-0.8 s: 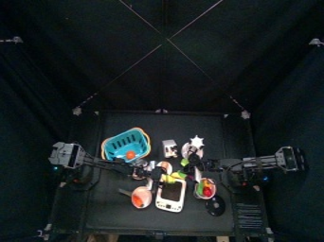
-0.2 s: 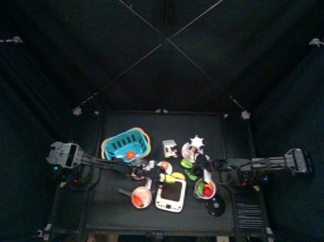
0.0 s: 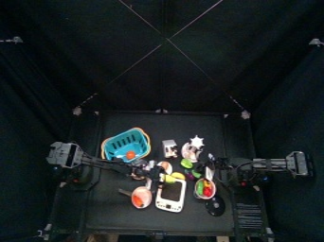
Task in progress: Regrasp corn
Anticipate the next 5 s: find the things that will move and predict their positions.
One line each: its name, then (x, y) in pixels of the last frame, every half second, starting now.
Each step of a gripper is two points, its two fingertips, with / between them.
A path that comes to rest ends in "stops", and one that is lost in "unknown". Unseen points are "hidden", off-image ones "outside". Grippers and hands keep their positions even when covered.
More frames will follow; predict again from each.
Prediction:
toy corn cob with green husk: (168, 179) (168, 179) (169, 174) (170, 170) (172, 169) (174, 167) (175, 167) (175, 167) (176, 169) stops
robot's left gripper: (168, 173)/(166, 184) (168, 173)/(167, 184) (169, 170)/(169, 181) (168, 165)/(171, 174) (169, 164)/(172, 171) (170, 164)/(174, 170) (171, 163)/(174, 169) (171, 163)/(174, 169) (170, 162)/(172, 170) (170, 166)/(170, 177) (170, 168)/(170, 180)
robot's right gripper: (194, 171)/(194, 170) (196, 168)/(199, 161) (192, 173)/(193, 164) (186, 177)/(185, 167) (181, 178)/(180, 166) (179, 179)/(177, 166) (178, 177)/(176, 164) stops

